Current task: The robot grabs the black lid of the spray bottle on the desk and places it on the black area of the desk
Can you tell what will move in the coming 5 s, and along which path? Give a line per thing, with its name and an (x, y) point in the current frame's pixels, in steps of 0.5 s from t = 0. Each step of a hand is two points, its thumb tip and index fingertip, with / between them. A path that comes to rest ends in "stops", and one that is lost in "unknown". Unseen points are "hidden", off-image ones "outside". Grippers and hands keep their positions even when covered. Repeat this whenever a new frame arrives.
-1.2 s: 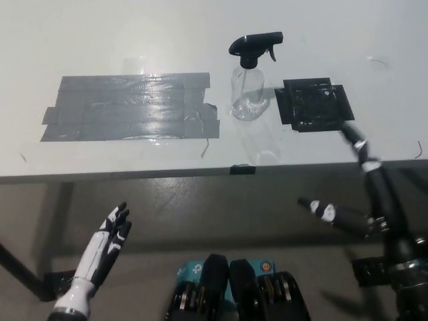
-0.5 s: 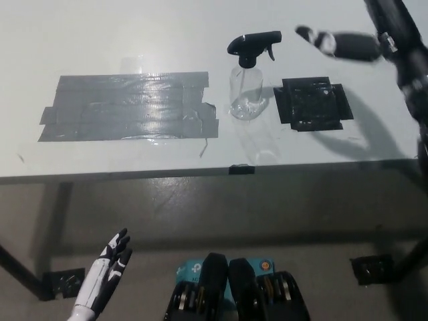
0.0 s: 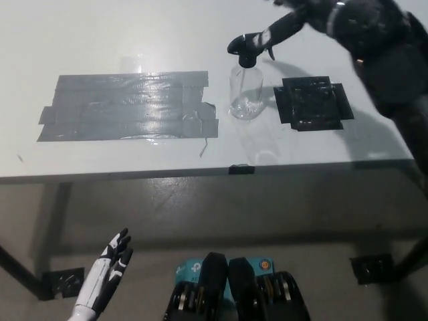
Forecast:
black spray lid with tube: (253, 49) (253, 49) (253, 49) (253, 49) (261, 40) (265, 41) (247, 58) (247, 58) (247, 58) (250, 55) (260, 46)
left robot hand: (130, 250)/(126, 229) (134, 237)/(130, 214) (135, 235)/(130, 211) (135, 231)/(131, 207) (138, 224)/(133, 199) (141, 218)/(136, 193) (142, 217)/(137, 192) (142, 212)/(138, 188) (142, 211)/(138, 187) (143, 211)/(139, 186) (144, 207)/(140, 183)
right robot hand: (247, 44)/(259, 0) (237, 60)/(220, 3) (249, 70)/(231, 17) (247, 65)/(233, 17) (254, 39)/(239, 39) (266, 32)/(250, 34) (292, 1)/(284, 0) outside outside (234, 54)/(233, 4) (258, 66)/(247, 21)

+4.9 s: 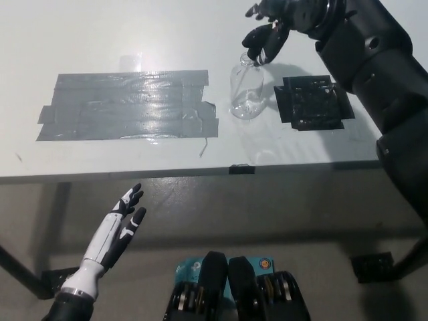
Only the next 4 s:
black spray lid with tube: (259, 45) (261, 49) (257, 36) (262, 29) hidden hidden (330, 68) (292, 85) (292, 85)
left robot hand: (144, 209)/(140, 185) (143, 203)/(139, 179) (144, 202)/(140, 178) (147, 196)/(143, 171) (147, 199)/(143, 174) (145, 207)/(142, 182) (145, 207)/(141, 182) (144, 203)/(140, 179) (146, 190)/(142, 167)
right robot hand: (257, 64)/(247, 15) (258, 74)/(245, 41) (249, 53)/(239, 32) (254, 45)/(244, 23) outside outside (326, 57)/(335, 33) (322, 43)/(349, 7) (326, 12)/(359, 1)

